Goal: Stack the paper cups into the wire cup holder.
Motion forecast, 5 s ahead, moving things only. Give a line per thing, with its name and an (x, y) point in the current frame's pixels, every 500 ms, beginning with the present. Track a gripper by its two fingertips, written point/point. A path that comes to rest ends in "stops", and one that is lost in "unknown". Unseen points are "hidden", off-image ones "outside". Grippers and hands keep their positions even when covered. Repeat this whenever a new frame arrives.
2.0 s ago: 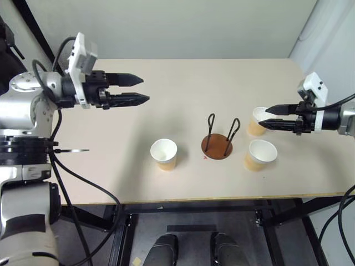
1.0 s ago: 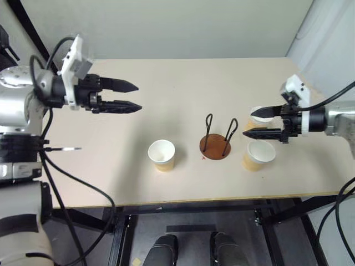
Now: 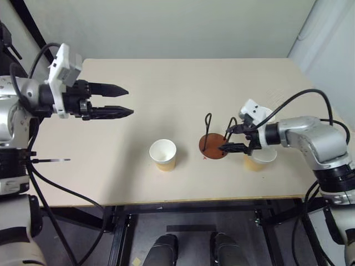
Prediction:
wire cup holder with wooden base: (217, 139) (217, 137) (214, 133) (212, 129) stops
white and tan paper cup: (260, 121) (259, 121) (259, 120) (258, 120) (258, 120) (258, 120) (258, 120) (258, 120) (254, 96) (238, 97) (222, 98)
left gripper: (129, 93)/(134, 111) (129, 95)/(134, 115) (131, 104)/(135, 123) (132, 110)/(136, 129) (136, 108)/(139, 127) (139, 106)/(142, 125) (139, 106)/(141, 126) (137, 101)/(139, 122) (125, 99)/(129, 119) (126, 95)/(129, 116) (126, 91)/(130, 112)
right gripper: (226, 131)/(218, 147) (222, 133)/(218, 139) (220, 129)/(216, 133) (220, 127)/(217, 132) (242, 112)/(236, 124) (264, 97)/(255, 116) (260, 104)/(255, 125) (260, 118)/(259, 129) (257, 98)/(253, 104) (242, 100)/(239, 106) (227, 102)/(224, 109)

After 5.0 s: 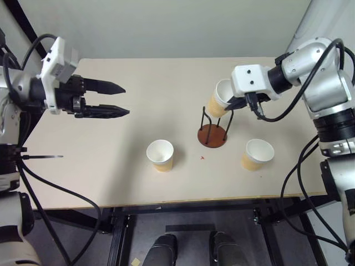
white and tan paper cup: (222, 98) (220, 111) (217, 124) stops
white and tan paper cup: (258, 155) (258, 155) (258, 155) (258, 155) (258, 155) (257, 154) (252, 139) (247, 70) (225, 89) (224, 96) (220, 104)
left gripper: (126, 91)/(130, 112) (130, 92)/(134, 113) (136, 94)/(139, 114) (152, 101)/(152, 123) (154, 101)/(154, 123) (149, 100)/(149, 122) (143, 97)/(144, 119) (138, 93)/(139, 114) stops
right gripper: (227, 102)/(224, 109) (222, 98)/(221, 114) (216, 91)/(219, 116) (245, 118)/(250, 144) (252, 143)/(259, 167) (255, 152)/(260, 170) (254, 143)/(252, 151) (251, 77)/(246, 86) (229, 96)/(227, 103) (226, 103)/(225, 109) (222, 109)/(222, 116)

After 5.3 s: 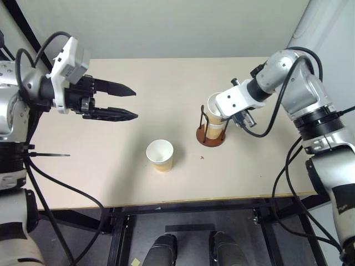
wire cup holder with wooden base: (214, 127) (214, 127) (214, 127) (214, 127) (214, 127) (214, 127) (214, 127) (214, 127) (215, 127) (219, 128) (225, 128)
white and tan paper cup: (215, 124) (215, 124) (215, 124) (215, 124) (215, 124) (215, 124) (215, 124) (215, 124) (217, 124) (222, 125) (229, 125)
white and tan paper cup: (218, 109) (216, 119) (216, 120) (216, 120) (216, 120) (216, 120) (216, 120) (216, 120) (218, 120) (223, 120) (230, 121)
white and tan paper cup: (161, 155) (161, 155) (161, 155) (161, 155) (161, 155) (161, 155) (161, 155) (161, 156) (164, 133) (181, 88) (209, 86)
left gripper: (136, 94)/(138, 116) (139, 105)/(139, 127) (146, 129)/(142, 151) (153, 142)/(146, 165) (158, 146)/(149, 167) (163, 151)/(152, 171) (166, 157)/(156, 173) (162, 160)/(157, 171) (160, 135)/(162, 142) (176, 85)/(181, 95) (206, 85)/(209, 95)
right gripper: (220, 114)/(221, 121) (205, 96)/(211, 120) (206, 85)/(209, 119) (211, 87)/(210, 122) (212, 89)/(209, 123) (215, 97)/(213, 131) (218, 101)/(217, 134) (219, 100)/(218, 134) (226, 98)/(224, 129) (239, 96)/(235, 126) (254, 102)/(248, 130)

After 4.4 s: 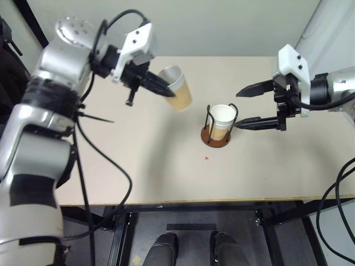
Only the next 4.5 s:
wire cup holder with wooden base: (217, 127) (224, 128) (228, 128) (229, 128) (230, 128) (232, 128) (234, 128) (234, 128) (233, 128) (230, 127)
white and tan paper cup: (220, 125) (227, 125) (231, 125) (232, 125) (234, 125) (236, 125) (237, 125) (237, 125) (236, 125) (232, 125)
white and tan paper cup: (221, 120) (229, 121) (233, 121) (234, 121) (235, 121) (237, 121) (239, 121) (239, 121) (238, 121) (234, 120)
white and tan paper cup: (175, 88) (203, 87) (223, 89) (230, 94) (234, 96) (236, 96) (237, 100) (239, 108) (239, 116) (235, 115)
left gripper: (170, 85)/(175, 95) (200, 85)/(203, 95) (221, 87)/(223, 98) (228, 93)/(230, 103) (233, 95)/(234, 105) (236, 96)/(237, 105) (236, 100)/(236, 110) (239, 103)/(236, 117) (227, 86)/(225, 112) (137, 63)/(149, 84)
right gripper: (236, 95)/(233, 125) (251, 101)/(245, 129) (273, 95)/(261, 123) (291, 83)/(275, 112) (292, 86)/(275, 115) (294, 86)/(277, 116) (293, 88)/(276, 117) (292, 90)/(275, 119) (289, 88)/(272, 116) (280, 89)/(266, 107)

